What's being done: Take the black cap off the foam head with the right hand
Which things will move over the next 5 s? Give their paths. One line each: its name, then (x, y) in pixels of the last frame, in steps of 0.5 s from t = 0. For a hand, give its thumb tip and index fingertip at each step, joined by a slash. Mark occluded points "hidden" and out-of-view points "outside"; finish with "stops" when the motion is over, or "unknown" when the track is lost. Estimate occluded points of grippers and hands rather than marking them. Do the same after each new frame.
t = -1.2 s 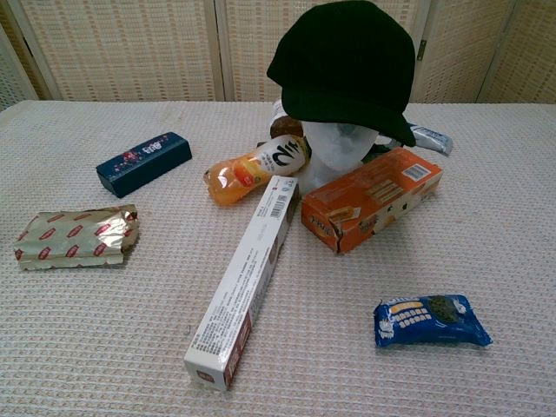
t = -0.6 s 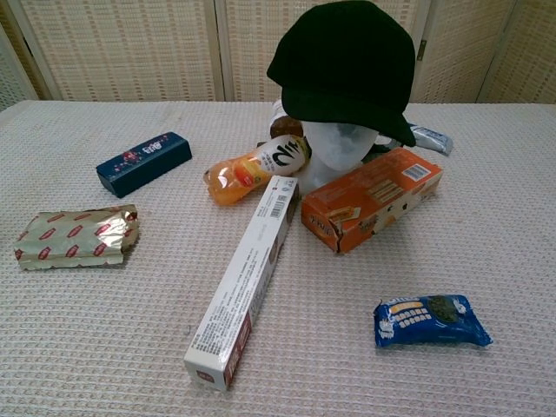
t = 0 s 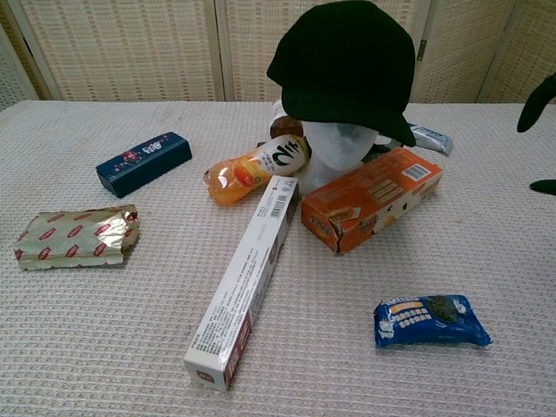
black cap: (344, 68) (344, 68) (342, 67) (347, 59) (370, 44) (384, 27) (441, 34) (485, 81) (486, 128) (478, 154) (477, 162)
five-fingered robot hand: (531, 186)/(520, 130) (422, 166)/(419, 117) (375, 143)/(377, 106) (394, 105)/(391, 76) (431, 59)/(429, 25) (438, 9)/(434, 0) outside outside (535, 163)/(527, 129) (541, 176)/(527, 110) outside

